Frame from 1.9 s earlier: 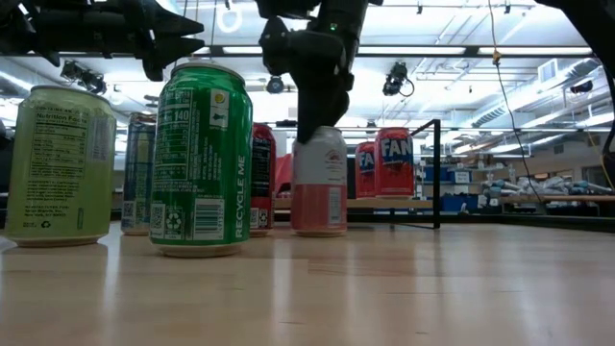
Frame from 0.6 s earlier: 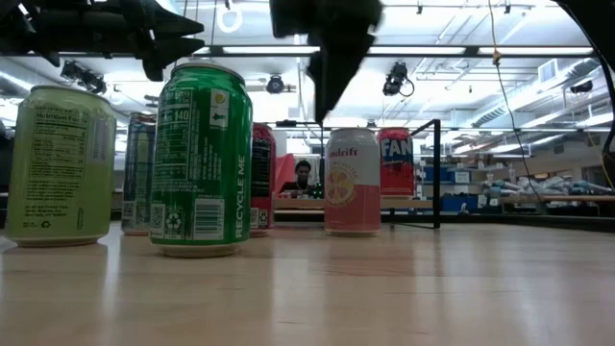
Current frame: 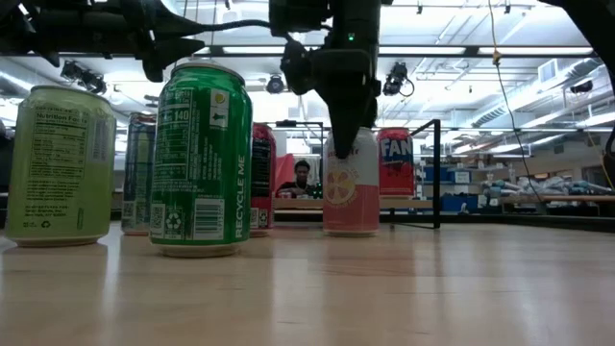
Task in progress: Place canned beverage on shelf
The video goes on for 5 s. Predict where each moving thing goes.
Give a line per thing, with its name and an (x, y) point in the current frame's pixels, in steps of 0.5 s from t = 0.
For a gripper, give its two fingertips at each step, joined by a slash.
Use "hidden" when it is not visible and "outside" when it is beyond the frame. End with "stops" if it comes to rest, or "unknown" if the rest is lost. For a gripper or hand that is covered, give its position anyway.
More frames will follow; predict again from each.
pink and white Spindrift can: (351, 183) (345, 177) (327, 147) (323, 146) (326, 155) (329, 163) (330, 168) stops
robot's right gripper: (343, 158)/(352, 164) (339, 151)/(339, 161) (325, 125)/(314, 131) (324, 131)/(317, 134) (325, 140)/(323, 141) (328, 156)/(325, 156) (329, 157)/(327, 158) (331, 159)/(329, 157) (336, 161)/(327, 154) (336, 160)/(324, 155) (340, 156)/(326, 145)

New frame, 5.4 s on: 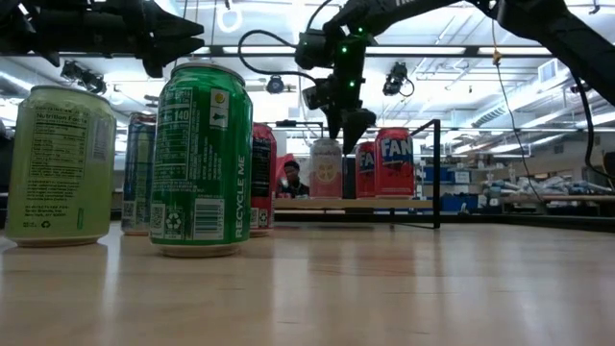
robot's left gripper: (205, 42)/(204, 29) (206, 45)/(205, 32) (208, 44)/(204, 28) (225, 49)/(221, 35) (232, 83)/(227, 72) (187, 78)/(185, 61) (169, 109)/(164, 97) (158, 128)/(154, 122) (150, 151)/(142, 149) (169, 148)/(132, 148) (181, 147)/(141, 148)
robot's right gripper: (345, 153)/(332, 140) (319, 115)/(315, 108) (307, 92)/(306, 95) (324, 86)/(326, 91) (344, 92)/(344, 103) (346, 100)/(343, 112) (347, 104)/(342, 115) stops

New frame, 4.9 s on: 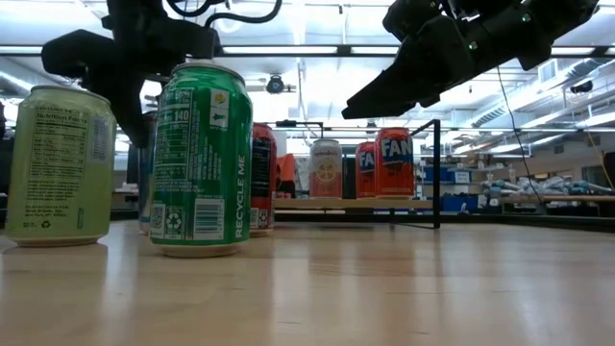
robot's left gripper: (181, 147)/(143, 149) (186, 127)/(155, 120) (166, 126)/(173, 115) (152, 156)/(163, 158) (169, 156)/(145, 157) (184, 156)/(143, 158) (172, 156)/(151, 157) (155, 159)/(173, 159) (167, 160)/(176, 159) (191, 139)/(182, 135) (268, 108)/(261, 107)
robot's right gripper: (348, 106)/(342, 116) (349, 104)/(342, 116) (349, 104)/(342, 115) (349, 105)/(342, 116) (350, 106)/(343, 116) (350, 106)/(343, 117) (350, 106)/(343, 117) (350, 106)/(343, 117) (350, 106)/(343, 117) (348, 102)/(341, 114) (367, 120)/(357, 125)

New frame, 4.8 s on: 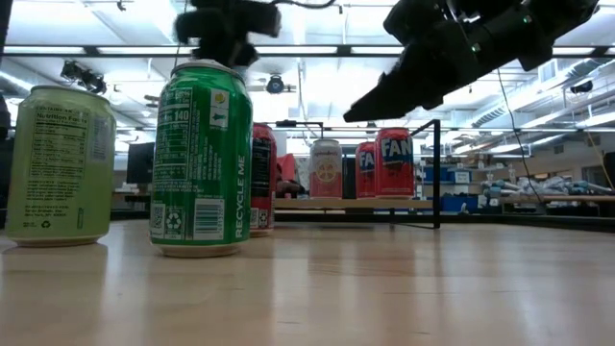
blue and silver Red Bull can: hidden (287, 133) (324, 145) (332, 155) (333, 156) stops
robot's left gripper: (245, 106)/(235, 105) (290, 125)/(286, 126) (328, 133)/(325, 133) (333, 142)/(331, 143) (335, 144)/(332, 146) (335, 144)/(331, 146) (332, 143)/(329, 147) (330, 143)/(326, 148) (334, 143)/(330, 146) stops
robot's right gripper: (352, 110)/(344, 119) (389, 111)/(380, 117) (404, 134)/(398, 132) (402, 131)/(396, 130) (401, 128)/(395, 128) (401, 128)/(395, 128) (401, 128)/(395, 128) (400, 124)/(393, 126) (400, 123)/(393, 125) (399, 120)/(392, 122) (398, 118)/(391, 121)

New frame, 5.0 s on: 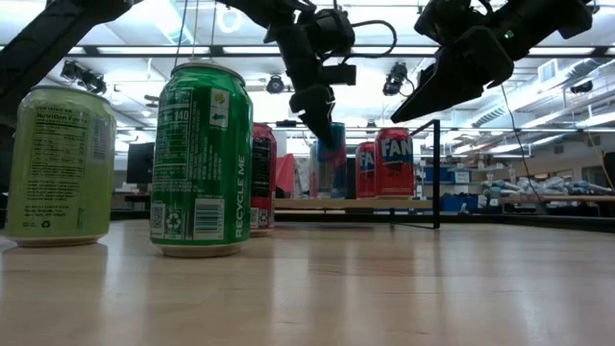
robot's left gripper: (334, 141)/(332, 147) (333, 146)/(333, 144) (339, 142)/(340, 141) (340, 141)/(341, 142) (341, 140)/(342, 141) (345, 138)/(344, 141) (357, 131)/(353, 136) (359, 95)/(358, 95) (318, 70)/(307, 47) (279, 45)/(254, 0) (272, 26)/outside

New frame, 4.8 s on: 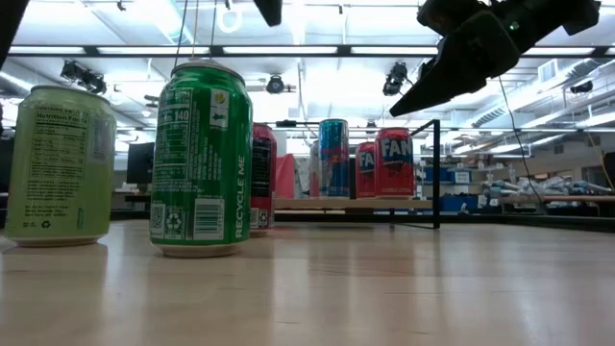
green Sprite can: (202, 161) (203, 161) (200, 163) (214, 164) (290, 162) (319, 163) (319, 163) (320, 163) (322, 164) (324, 164) (333, 164)
robot's left gripper: (275, 25)/outside (243, 86)/(201, 75) (235, 105)/(183, 92) (247, 101)/(193, 89) (264, 90)/(226, 75) (295, 87)/(285, 63) (328, 94)/(337, 68) (320, 105)/(306, 82) (328, 107)/(297, 89) (337, 104)/(286, 98) (348, 100)/(291, 100)

